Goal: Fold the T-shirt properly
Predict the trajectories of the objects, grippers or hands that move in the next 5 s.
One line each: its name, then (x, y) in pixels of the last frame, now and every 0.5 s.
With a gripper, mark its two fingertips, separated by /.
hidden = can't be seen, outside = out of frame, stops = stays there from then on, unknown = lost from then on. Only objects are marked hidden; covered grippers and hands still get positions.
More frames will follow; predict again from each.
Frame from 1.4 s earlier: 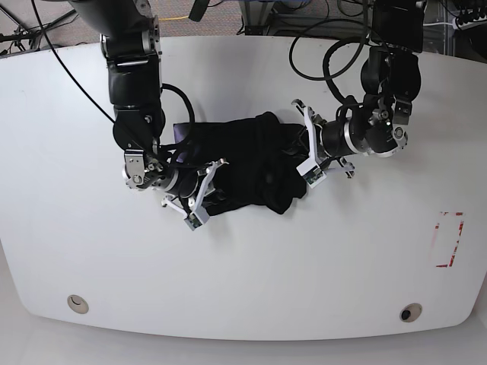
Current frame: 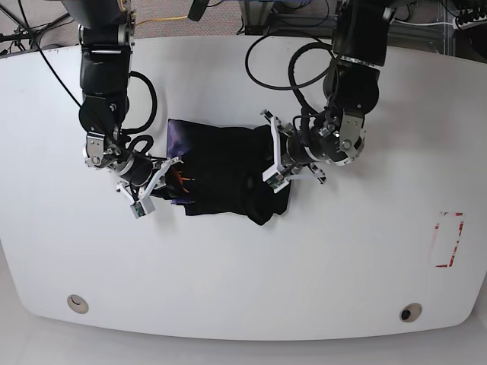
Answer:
black T-shirt with orange and purple print: (228, 170) (235, 165) (242, 160) (247, 158) (258, 155) (266, 157) stops
robot's left gripper: (265, 165)/(265, 165) (292, 193)/(291, 193) (309, 230)/(309, 229) (299, 183)/(299, 182) (290, 175)/(290, 174) (322, 206)/(321, 205) (385, 209)/(384, 209) (393, 179)/(392, 178) (311, 195)/(310, 195) (266, 188)/(265, 188) (262, 172)/(261, 172)
robot's right gripper: (180, 192)/(175, 194) (192, 151)/(186, 154) (184, 179)/(179, 183) (186, 165)/(180, 168) (218, 131)/(213, 135) (197, 151)/(190, 156) (202, 181)/(179, 194) (227, 144)/(213, 154) (191, 151)/(163, 165) (156, 150)/(127, 160) (157, 150)/(128, 161)

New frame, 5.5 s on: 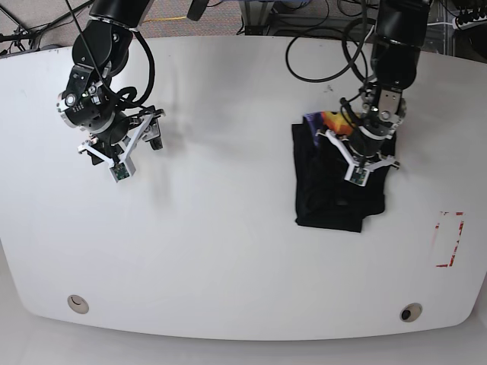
black T-shirt with orange and purple print: (342, 171) (443, 147) (470, 135) stops
robot's left gripper: (342, 178)/(341, 177) (442, 156)/(441, 156) (472, 152)/(472, 152) (478, 184)/(477, 183) (425, 195)/(424, 195) (368, 167)/(367, 166) (346, 59)/(345, 58) outside outside outside (340, 9)/(340, 9)
robot's right gripper: (157, 151)/(128, 161) (158, 154)/(129, 164) (158, 152)/(129, 162) (157, 151)/(128, 162) (163, 155)/(134, 166) (167, 130)/(137, 142) (171, 57)/(141, 66) (167, 3)/(139, 10) outside outside outside

